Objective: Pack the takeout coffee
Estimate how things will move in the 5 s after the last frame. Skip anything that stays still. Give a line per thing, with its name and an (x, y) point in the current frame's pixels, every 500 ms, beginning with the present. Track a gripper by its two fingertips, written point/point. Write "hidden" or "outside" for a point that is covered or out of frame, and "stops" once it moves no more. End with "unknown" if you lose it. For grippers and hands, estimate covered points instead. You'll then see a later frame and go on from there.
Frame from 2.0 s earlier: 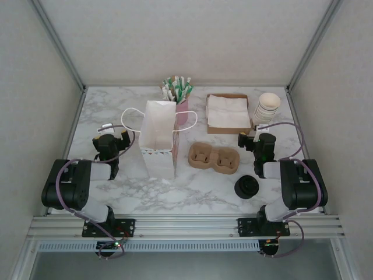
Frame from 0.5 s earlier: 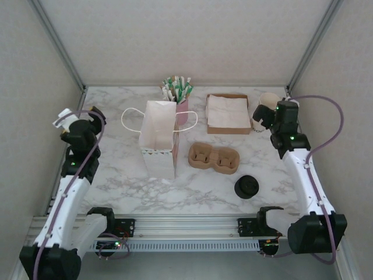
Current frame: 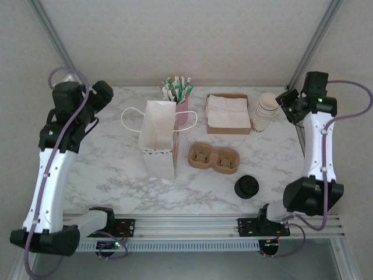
black-sleeved paper cup: (267, 106) (267, 106) (267, 106) (267, 106) (268, 102) (269, 96) (261, 105) (239, 138) (217, 170) stops
robot's left gripper: (89, 99)/(104, 86) (111, 106)/(125, 97) (113, 105)/(126, 98) (115, 106)/(127, 99) (116, 105)/(128, 99) (115, 104)/(126, 98) (116, 102)/(126, 96) (112, 114)/(121, 107) (101, 142)/(108, 133) (103, 158)/(110, 150) (105, 164)/(112, 155)
robot's right gripper: (280, 100)/(285, 111) (276, 101)/(281, 109) (277, 103)/(281, 108) (277, 105)/(280, 108) (277, 104)/(278, 105) (280, 95)/(280, 95) (281, 92)/(281, 92) (244, 132)/(244, 132) (225, 170)/(225, 170) (228, 168)/(228, 168) (226, 166)/(226, 166)

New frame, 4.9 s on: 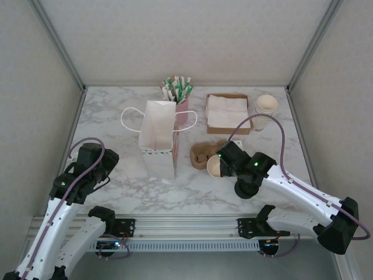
black-sleeved paper cup: (216, 169) (215, 176) stops
black cup lid: (248, 185) (248, 185) (248, 185) (248, 185) (248, 185) (248, 185) (248, 185) (248, 185) (245, 185) (242, 185) (236, 180)
black cup lid: (247, 187) (247, 187) (247, 187) (247, 187) (247, 187) (247, 187) (247, 187) (247, 187) (245, 187) (241, 187) (235, 180)
robot's left gripper: (105, 164)/(111, 155) (109, 166)/(115, 158) (110, 167)/(116, 158) (109, 168)/(116, 159) (110, 169)/(117, 160) (110, 170)/(117, 160) (110, 170)/(117, 160) stops
robot's right gripper: (227, 164)/(227, 164) (225, 175)/(225, 175) (223, 175)/(226, 175) (228, 170)/(240, 171) (241, 177)/(257, 186) (242, 181)/(258, 192) (241, 181)/(255, 191) (242, 181)/(254, 190) (242, 181)/(253, 189) (242, 180)/(252, 188) (240, 179)/(249, 187)

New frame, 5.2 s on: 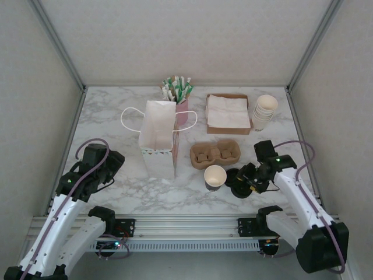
black cup lid: (234, 177) (234, 177) (234, 177) (234, 177) (233, 176) (234, 176) (236, 175) (237, 170) (221, 172) (216, 176) (216, 176)
robot's right gripper: (240, 178)/(250, 186) (240, 170)/(248, 177) (236, 167)/(242, 171) (235, 170)/(240, 172) (237, 172)/(241, 173) (239, 172)/(241, 172) (246, 175)/(247, 175) (245, 168)/(245, 168) (227, 167)/(229, 167) (223, 171)/(225, 171) (221, 172)/(228, 171)

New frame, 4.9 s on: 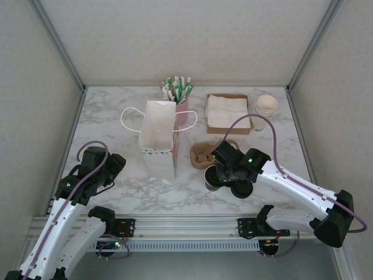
robot's right gripper: (221, 172)/(227, 171) (218, 172)/(229, 170) (210, 174)/(228, 170) (208, 175)/(226, 171) (208, 176)/(225, 172) (208, 175)/(224, 172) (206, 175)/(222, 171) (206, 174)/(222, 170) (205, 174)/(221, 171) (205, 174)/(219, 171) (204, 174)/(218, 172)

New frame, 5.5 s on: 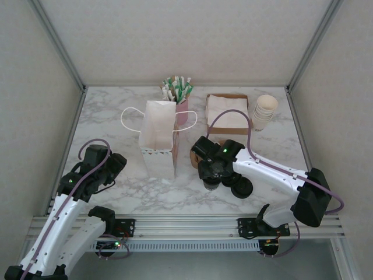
robot's left gripper: (114, 169)/(121, 160) (113, 167)/(120, 158) (113, 167)/(120, 158) (113, 164)/(120, 155) (110, 154)/(118, 145) (101, 151)/(111, 141) (96, 144)/(106, 133) (103, 138)/(113, 128) (114, 135)/(125, 125) stops
robot's right gripper: (204, 174)/(219, 173) (203, 174)/(219, 171) (203, 177)/(222, 173) (204, 168)/(224, 165) (216, 149)/(232, 149) (209, 152)/(222, 150) (208, 155)/(219, 152) (209, 152)/(218, 150) (210, 148)/(220, 146) (209, 152)/(219, 150) (210, 153)/(221, 152)

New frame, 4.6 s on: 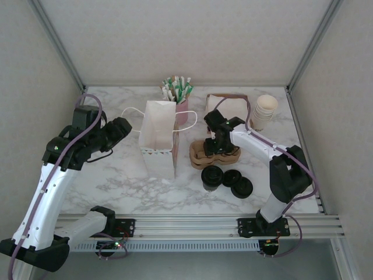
brown pulp cup carrier: (215, 152) (216, 154) (216, 154) (216, 154) (216, 154) (216, 153) (217, 151) (218, 144) (221, 132) (228, 129) (231, 128)
robot's left gripper: (116, 135)/(127, 126) (116, 135)/(127, 126) (117, 136)/(128, 127) (117, 136)/(128, 127) (117, 136)/(128, 127) (117, 136)/(128, 127) (118, 136)/(128, 127) (112, 133)/(123, 123) (134, 147)/(143, 137) (150, 151)/(158, 142) (151, 148)/(153, 146)
robot's right gripper: (209, 152)/(219, 150) (210, 153)/(221, 152) (211, 152)/(220, 152) (211, 149)/(219, 149) (210, 152)/(221, 151) (212, 153)/(220, 152) (212, 151)/(221, 150) (212, 144)/(220, 143) (219, 133)/(228, 133) (224, 130)/(233, 129) (230, 124)/(240, 123)

